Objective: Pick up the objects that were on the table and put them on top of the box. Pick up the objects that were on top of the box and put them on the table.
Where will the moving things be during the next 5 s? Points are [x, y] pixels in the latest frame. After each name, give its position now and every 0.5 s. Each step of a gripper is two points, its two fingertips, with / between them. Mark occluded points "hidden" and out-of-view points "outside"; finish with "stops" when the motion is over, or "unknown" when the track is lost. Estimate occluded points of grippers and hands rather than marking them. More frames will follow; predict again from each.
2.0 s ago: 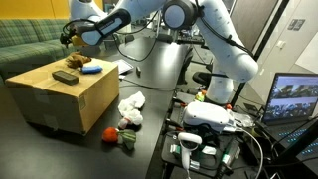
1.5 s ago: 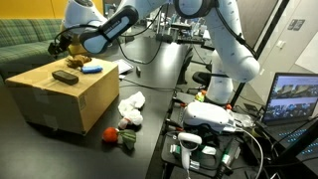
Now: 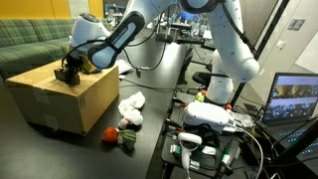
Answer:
dark whiteboard eraser: [67, 77] [73, 75] [96, 77] [113, 87] [116, 108] [119, 129] [123, 147] [125, 157] [126, 154] stops
gripper: [72, 77]/[65, 82] [78, 77]/[74, 80] [98, 72]/[96, 73] [123, 88]/[122, 90] [127, 106]/[127, 109] [126, 129]/[126, 133] [124, 144]/[124, 148] [117, 142]/[117, 153] [111, 134]/[111, 146] [110, 129]/[110, 141] [109, 128]/[107, 140]

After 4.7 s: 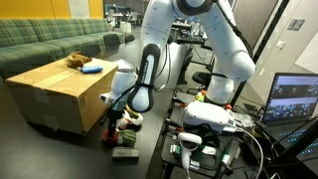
red plush radish with green leaves: [119, 136] [120, 134] [121, 131] [123, 128] [125, 116] [118, 96] [97, 78] [80, 74] [74, 82] [71, 80] [68, 80]
gripper: [110, 129]/[109, 141] [109, 127]/[107, 139] [112, 126]/[111, 135] [113, 126]/[113, 130] [120, 118]/[119, 120] [110, 94]/[109, 96] [86, 72]/[84, 73] [69, 67]/[66, 68] [64, 79]/[61, 80] [63, 75]/[55, 78] [69, 66]/[54, 70]

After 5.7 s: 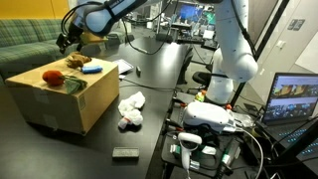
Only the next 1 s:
gripper: [77, 50]/[62, 52] [107, 44]/[96, 45] [136, 44]/[128, 44]

